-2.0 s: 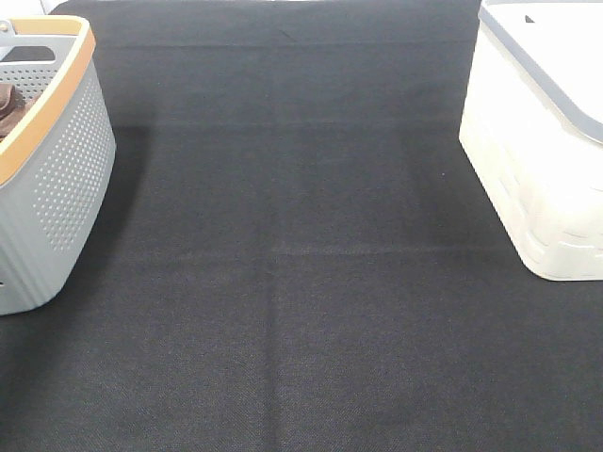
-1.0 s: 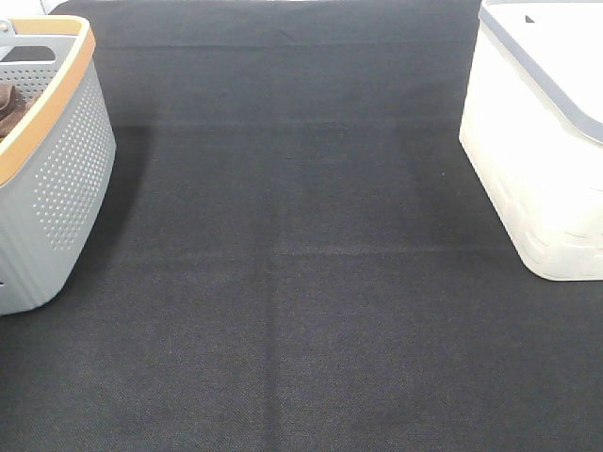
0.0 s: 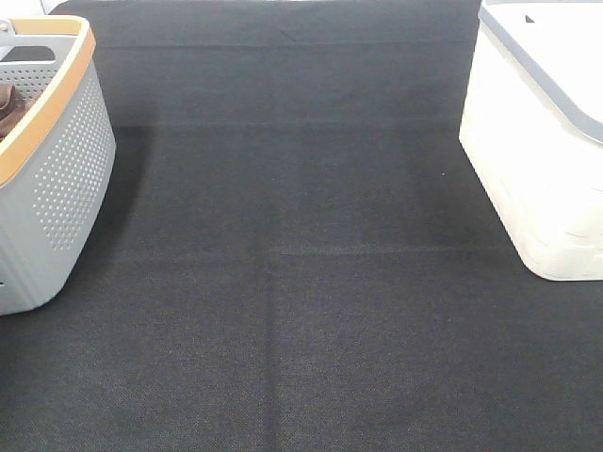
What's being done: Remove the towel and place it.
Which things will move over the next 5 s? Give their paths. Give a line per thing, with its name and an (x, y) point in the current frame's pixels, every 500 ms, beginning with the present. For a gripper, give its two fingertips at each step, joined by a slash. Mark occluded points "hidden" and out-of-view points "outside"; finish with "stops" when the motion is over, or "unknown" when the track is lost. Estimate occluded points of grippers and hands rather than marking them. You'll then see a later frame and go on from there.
brown towel: hidden hidden hidden (41, 52) (114, 32) (243, 54) (293, 60) (350, 76) (332, 71) (334, 68) (341, 68)
right gripper: outside outside outside outside outside (549, 102)/(551, 51) (423, 140)/(417, 103) (291, 166)/(282, 142) (265, 182)/(257, 160) (268, 175)/(261, 153) (280, 167)/(274, 145)

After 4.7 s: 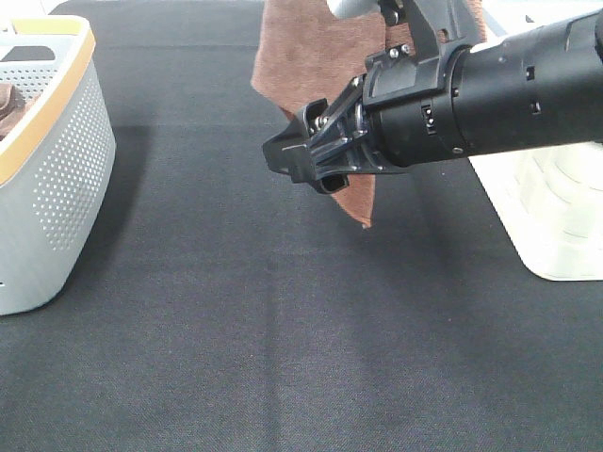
brown towel: (343, 68) (340, 68) (337, 68) (334, 68) (332, 68) (330, 68) (325, 85) (317, 112) (304, 117) (293, 114) (310, 61)
right gripper: (270, 169)/(264, 146) (289, 167)/(282, 144) (305, 158)/(299, 136) (305, 109)/(299, 86) (301, 110)/(298, 87) (293, 117)/(296, 91) (285, 144)/(289, 116) (279, 188)/(277, 161) (317, 112)/(313, 90) (357, 29)/(351, 11) outside

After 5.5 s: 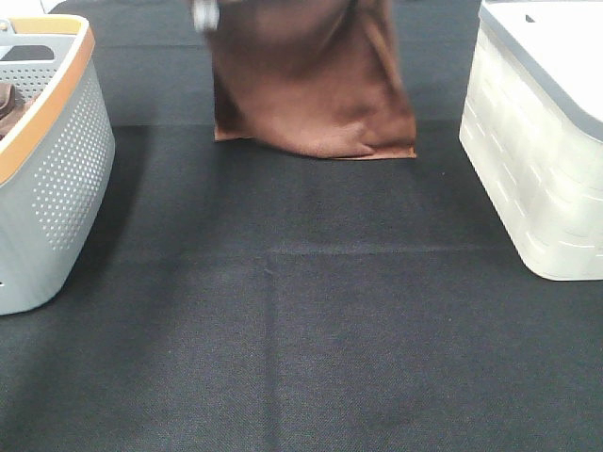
brown towel: (313, 81) (295, 111) (277, 141) (264, 170) (267, 192) (277, 204) (277, 226) (276, 245) stops
left gripper: outside outside outside (144, 186)/(152, 187) (138, 233)/(146, 235) (125, 246)/(135, 248) (122, 279)/(131, 281) (100, 278)/(153, 298) (83, 220)/(154, 239) outside outside
right gripper: outside outside outside (344, 184)/(338, 162) (344, 220)/(341, 200) (360, 261)/(360, 246) (370, 292)/(371, 279) (356, 300)/(354, 285) (348, 270)/(345, 254) outside outside

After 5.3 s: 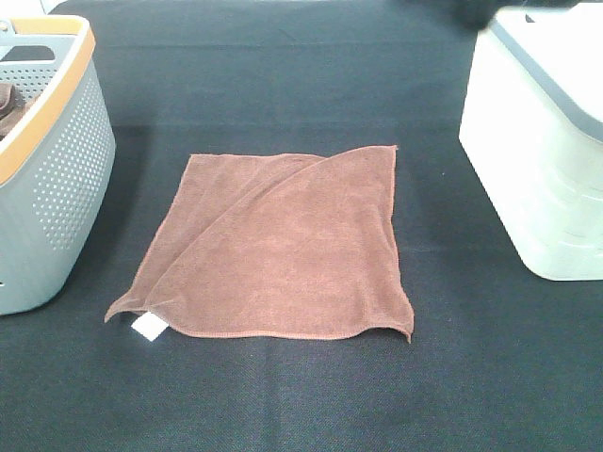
right gripper: outside (590, 40)/(586, 19) (582, 177)/(575, 156) outside outside outside outside outside outside outside outside

